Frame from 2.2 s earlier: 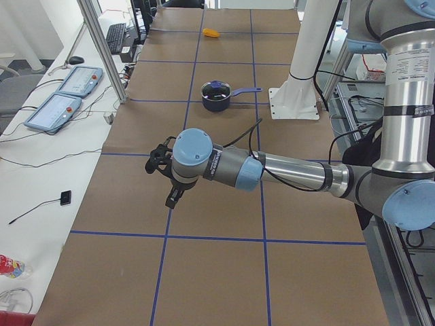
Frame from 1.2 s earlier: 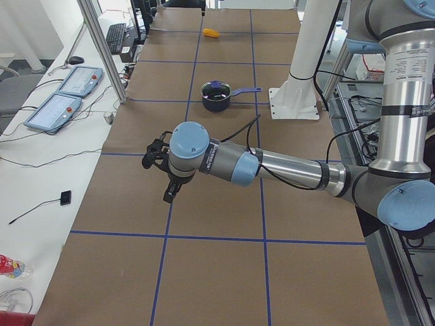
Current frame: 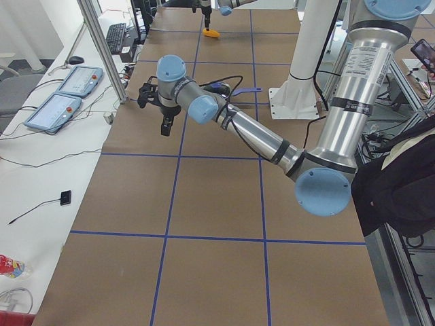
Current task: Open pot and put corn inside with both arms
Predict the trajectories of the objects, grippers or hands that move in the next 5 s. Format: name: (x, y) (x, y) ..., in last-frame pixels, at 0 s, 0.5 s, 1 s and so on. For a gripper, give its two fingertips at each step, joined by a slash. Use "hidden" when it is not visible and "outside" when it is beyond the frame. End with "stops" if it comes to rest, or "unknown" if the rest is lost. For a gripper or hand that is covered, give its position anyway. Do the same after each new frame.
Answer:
yellow corn cob: (211, 33) (211, 33) (211, 33) (211, 33) (210, 33) (210, 33) (207, 31) (202, 28) (198, 25) stops
robot's left gripper: (167, 131)/(173, 113) (176, 112)/(179, 96) (188, 101)/(190, 86) (194, 94)/(196, 80) (196, 91)/(197, 77) (196, 88)/(198, 75) (203, 87)/(204, 75) (211, 90)/(212, 78) (213, 91)/(214, 80) stops
robot's right gripper: (209, 33)/(210, 26) (208, 34)/(209, 27) (208, 35)/(209, 29) (208, 37)/(209, 30) (207, 38)/(208, 34) (207, 38)/(207, 35) (201, 35)/(202, 32) (194, 29)/(196, 26) stops

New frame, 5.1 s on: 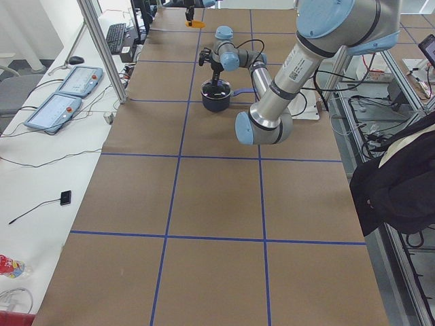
glass pot lid with blue knob: (216, 88) (211, 98) (205, 108) (202, 129) (198, 153) (196, 174) (202, 187) (207, 196) stops
yellow corn cob: (195, 24) (194, 29) (193, 35) (200, 45) (208, 56) (216, 66) (220, 72) (222, 78) (221, 79) (220, 81) (219, 83)
robot's left gripper: (213, 88)/(215, 81) (210, 90)/(213, 82) (201, 105)/(206, 97) (190, 129)/(197, 120) (185, 155)/(192, 146) (192, 178)/(199, 168) (197, 189)/(205, 179) (200, 195)/(208, 185) (201, 198)/(208, 187) (200, 197)/(208, 186) (199, 195)/(209, 180)
robot's right gripper: (191, 28)/(192, 25) (187, 30)/(190, 28) (187, 38)/(189, 36) (191, 44)/(195, 42) (202, 57)/(205, 54) (212, 71)/(215, 68) (217, 77)/(218, 74) (216, 80)/(217, 77) (213, 84)/(215, 80) stops

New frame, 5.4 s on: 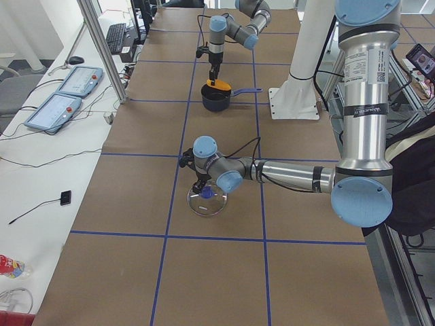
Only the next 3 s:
yellow corn cob: (219, 85) (218, 90) (217, 94) stops
robot's left gripper: (200, 191)/(211, 176) (201, 189)/(212, 174) (196, 188)/(207, 172) (189, 202)/(201, 185) (184, 224)/(197, 205) (182, 232)/(196, 212) (182, 231)/(196, 211)
robot's right gripper: (213, 87)/(215, 83) (209, 83)/(212, 77) (193, 60)/(196, 55) (189, 34)/(190, 29) (197, 20)/(196, 15) (202, 14)/(202, 9) (202, 9)/(203, 4)

